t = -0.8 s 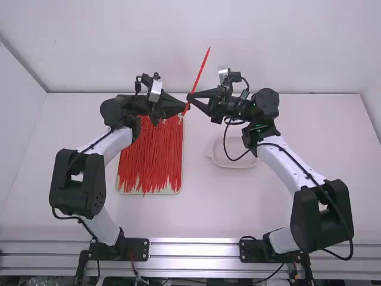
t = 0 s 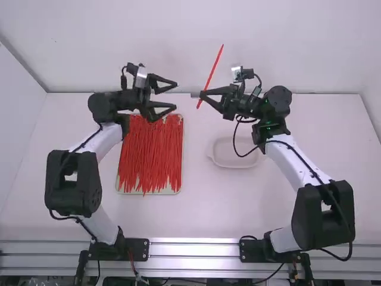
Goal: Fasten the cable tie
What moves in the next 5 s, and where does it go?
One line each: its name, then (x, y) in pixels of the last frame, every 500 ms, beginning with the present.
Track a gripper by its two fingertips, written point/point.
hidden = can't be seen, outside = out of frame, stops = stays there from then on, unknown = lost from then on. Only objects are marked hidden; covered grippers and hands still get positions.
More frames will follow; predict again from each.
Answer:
red cable tie: (209, 80) (233, 73) (247, 79) (245, 93) (238, 108) (236, 120) (237, 126) (237, 130) (237, 134) (232, 144) (233, 151)
robot's left gripper: (176, 84)/(175, 105) (169, 86)/(167, 92) (166, 100)/(171, 98) (163, 121)/(171, 117) (160, 134)/(171, 129) (158, 138)/(170, 134) stops
robot's right gripper: (201, 94)/(201, 94) (224, 86)/(224, 86) (237, 91)/(237, 91) (236, 103)/(236, 103) (234, 117)/(234, 117) (231, 130)/(231, 130) (234, 133)/(234, 133) (234, 138)/(234, 138) (234, 141)/(234, 141) (231, 143)/(237, 143) (224, 140)/(245, 140)

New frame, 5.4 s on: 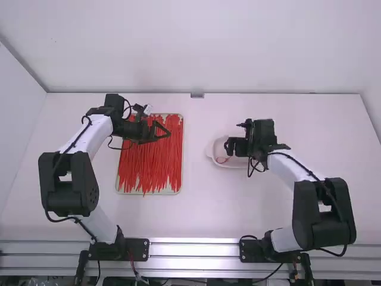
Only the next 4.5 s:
robot's left gripper: (158, 138)/(170, 134) (158, 137)/(170, 134) (158, 136)/(170, 133) (156, 135)/(169, 133) (160, 140)/(173, 139) (154, 139)/(166, 140) (141, 138)/(148, 140) (131, 160)/(131, 160) (131, 178)/(131, 178) (128, 171)/(128, 171)
robot's right gripper: (225, 144)/(245, 145) (225, 139)/(249, 139) (227, 135)/(253, 133) (231, 135)/(257, 134) (238, 131)/(261, 130) (266, 132)/(283, 132) (267, 157)/(274, 158) (267, 171)/(267, 171) (271, 165)/(271, 165) (273, 163)/(273, 163)

